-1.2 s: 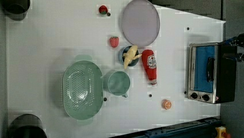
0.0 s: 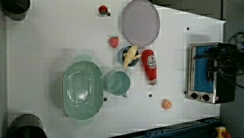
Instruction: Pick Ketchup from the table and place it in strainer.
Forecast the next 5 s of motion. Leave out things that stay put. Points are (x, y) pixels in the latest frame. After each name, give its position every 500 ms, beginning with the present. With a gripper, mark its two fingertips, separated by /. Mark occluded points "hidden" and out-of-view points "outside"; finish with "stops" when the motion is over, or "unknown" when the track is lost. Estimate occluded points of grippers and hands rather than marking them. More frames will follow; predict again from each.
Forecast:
red ketchup bottle: (150, 66) (150, 66) (150, 66) (151, 65) (152, 64) (150, 64) (155, 65) (178, 59) (171, 66) (125, 82) (102, 86)
black two-finger gripper: (194, 58)/(207, 69) (174, 61)/(187, 65) (165, 61)/(178, 62) (153, 67)/(165, 67) (148, 69)/(157, 70) (148, 69)/(155, 69) (153, 70)/(160, 70) (175, 67)/(183, 68) (167, 75)/(176, 75) (122, 90)/(131, 91) (101, 90)/(111, 91)

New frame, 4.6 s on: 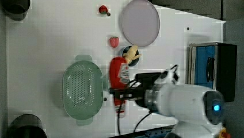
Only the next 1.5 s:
red ketchup bottle: (119, 83) (99, 86) (81, 88) (81, 88)
black two-finger gripper: (116, 92)/(125, 93) (99, 90)/(109, 91) (88, 87)/(99, 88) (134, 73)/(150, 80)

